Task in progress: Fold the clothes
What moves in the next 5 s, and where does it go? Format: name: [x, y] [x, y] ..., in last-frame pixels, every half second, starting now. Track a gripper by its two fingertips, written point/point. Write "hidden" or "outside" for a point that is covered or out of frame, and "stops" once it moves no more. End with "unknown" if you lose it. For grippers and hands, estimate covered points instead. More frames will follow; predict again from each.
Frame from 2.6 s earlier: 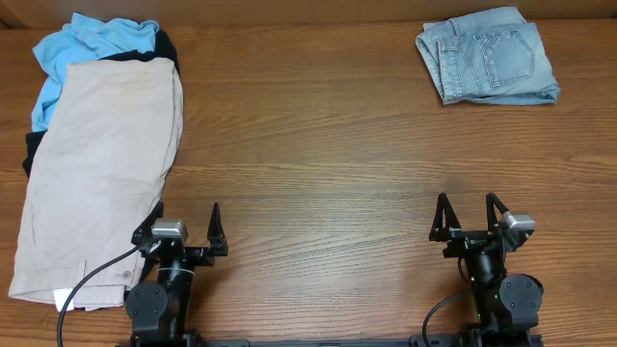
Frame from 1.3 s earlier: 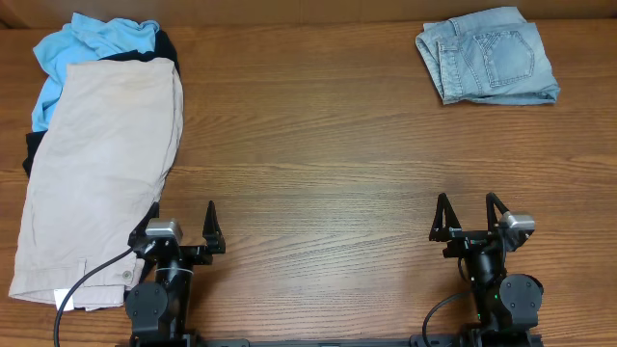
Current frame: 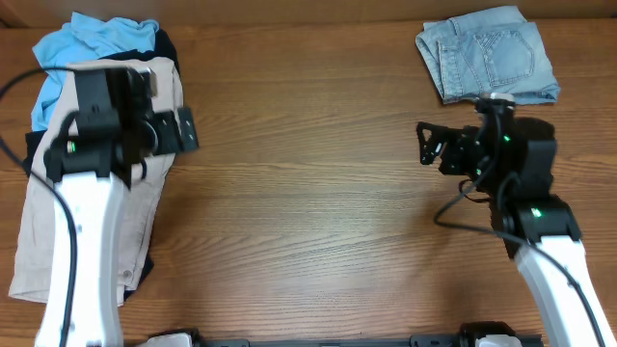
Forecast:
beige shorts: [98, 181] [98, 181] [98, 181] [100, 180] [108, 172] [148, 158] [202, 153] [241, 150] [243, 149] [243, 149] [250, 153]
robot's left gripper: [136, 132]/[188, 123] [28, 149]/[70, 132] [23, 178]/[57, 165] [47, 169]/[48, 169] [97, 119]/[97, 119] [279, 96]/[279, 96] [386, 132]/[396, 138] [272, 31]/[316, 39] [164, 44]/[211, 36] [157, 55]/[205, 47] [156, 56]/[204, 48]
robot's right gripper: [415, 127]/[458, 130] [401, 134]/[439, 136] [400, 147]/[438, 151] [400, 142]/[438, 146] [404, 139]/[439, 142] [465, 121]/[503, 137] [516, 118]/[551, 143] [460, 106]/[495, 116] [292, 128]/[328, 119] [268, 153]/[291, 146] [302, 157]/[302, 157]

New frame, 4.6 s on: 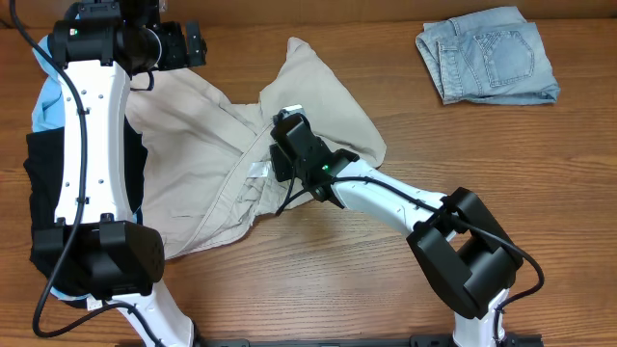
beige shorts: [243, 149] [255, 157] [279, 173] [314, 191] [327, 200] [326, 200] [325, 200] [297, 193] [288, 190] [308, 175] [333, 157]
robot's left gripper: [156, 56]/[205, 47] [155, 56]/[204, 48] [155, 55]/[203, 49] [193, 49]/[241, 54] [310, 51]/[344, 73] [322, 77]/[340, 87] [312, 95]/[312, 95] [192, 106]/[200, 106] [168, 43]/[207, 40] [177, 36]/[218, 35] [178, 28]/[227, 29]
robot's right gripper: [278, 152]/[293, 148] [319, 167]/[319, 167] [389, 218]/[389, 218] [421, 237]/[448, 251] [423, 190]/[458, 212] [432, 175]/[468, 196] [424, 168]/[459, 188] [406, 166]/[439, 182] [403, 183]/[427, 192] [433, 154]/[434, 154] [461, 119]/[480, 130]

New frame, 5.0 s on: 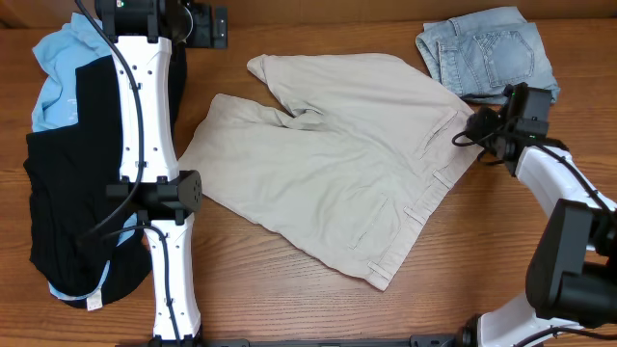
beige shorts: [333, 157] [333, 157] [333, 157] [333, 157] [327, 154] [318, 149] [319, 148] [322, 142] stops
robot's left gripper: [175, 31]/[225, 31] [240, 26]/[279, 38] [250, 62]/[285, 70] [250, 70]/[275, 74] [262, 39]/[263, 40] [293, 23]/[293, 23] [304, 2]/[304, 2] [252, 45]/[253, 45] [205, 81]/[248, 90] [170, 35]/[228, 38] [161, 89]/[212, 86]
robot's right gripper: [465, 119]/[481, 128] [436, 112]/[471, 131] [437, 114]/[472, 132] [437, 114]/[472, 132] [438, 115]/[473, 133] [435, 124]/[471, 141] [434, 127]/[470, 144] [434, 130]/[469, 147] [430, 134]/[465, 151] [414, 168]/[454, 183] [350, 240]/[392, 250]

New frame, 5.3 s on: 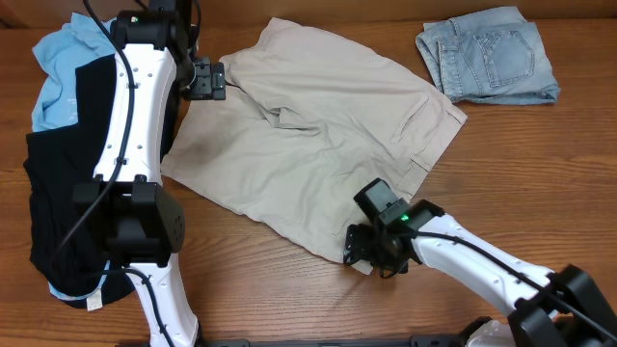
beige shorts: [320, 139] [323, 155] [335, 199] [335, 200] [335, 200] [333, 198] [306, 167] [279, 152] [282, 153] [284, 153] [295, 153]
robot's left gripper: [168, 97]/[216, 94] [172, 104]/[220, 101] [179, 99]/[227, 97] [281, 93]/[313, 117] [303, 147]/[323, 178] [296, 140]/[323, 168] [244, 126]/[283, 132] [218, 130]/[257, 130] [230, 100]/[272, 105] [211, 54]/[259, 59] [203, 59]/[251, 64]
robot's right gripper: [345, 255]/[378, 262] [385, 280]/[386, 281] [402, 298]/[438, 315] [404, 195]/[444, 216] [410, 190]/[451, 210] [407, 188]/[448, 208] [399, 177]/[438, 197] [390, 158]/[428, 174] [368, 143]/[395, 141] [364, 157]/[365, 157] [387, 159]/[388, 159]

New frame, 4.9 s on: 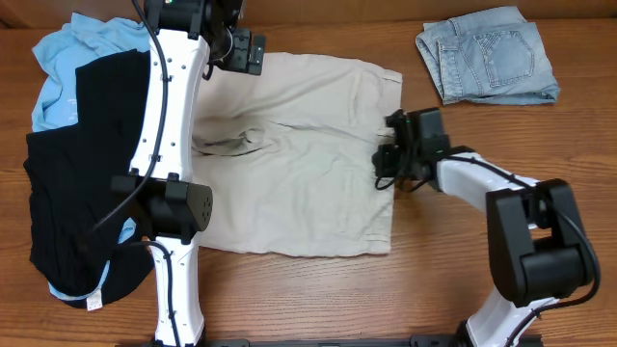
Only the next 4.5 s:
beige shorts: [286, 153] [310, 155] [314, 156] [314, 156] [314, 156] [314, 156] [313, 156] [313, 157] [315, 152] [323, 147]
robot's left gripper: [208, 57]/[256, 62] [181, 59]/[230, 62] [142, 64]/[203, 59] [167, 190]/[217, 169] [193, 254]/[211, 225] [200, 254]/[208, 238] [203, 244]/[203, 244] [203, 244]/[203, 244] [187, 225]/[188, 225] [161, 175]/[161, 175]
robot's right gripper: [376, 161]/[377, 162] [406, 147]/[423, 152] [460, 128]/[499, 142] [463, 182]/[511, 211] [445, 192]/[492, 215] [441, 194]/[486, 216] [415, 206]/[449, 230] [422, 236]/[433, 250] [430, 231]/[431, 232] [455, 222]/[456, 223]

